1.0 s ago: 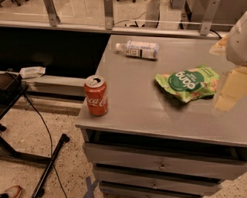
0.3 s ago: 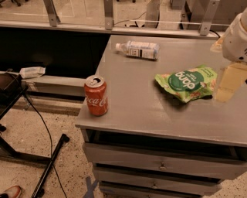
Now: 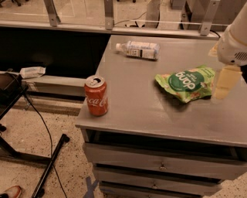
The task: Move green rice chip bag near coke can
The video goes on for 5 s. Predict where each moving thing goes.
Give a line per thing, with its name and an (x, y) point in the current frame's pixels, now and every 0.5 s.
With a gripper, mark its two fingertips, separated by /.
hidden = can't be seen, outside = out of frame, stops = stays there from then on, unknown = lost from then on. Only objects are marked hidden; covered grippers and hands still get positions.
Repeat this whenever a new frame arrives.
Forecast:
green rice chip bag: (191, 83) (191, 83) (191, 84) (188, 82) (183, 79) (169, 78) (156, 78) (150, 82) (144, 86) (141, 90) (141, 90)
robot gripper: (215, 101)/(209, 54) (208, 100)/(201, 62) (195, 97)/(191, 74) (187, 89)/(188, 74) (182, 80)/(184, 70) (168, 80)/(170, 69) (154, 80)/(157, 69) (149, 83)/(151, 72) (144, 85)/(146, 75) (147, 101)/(144, 58) (164, 103)/(162, 50)

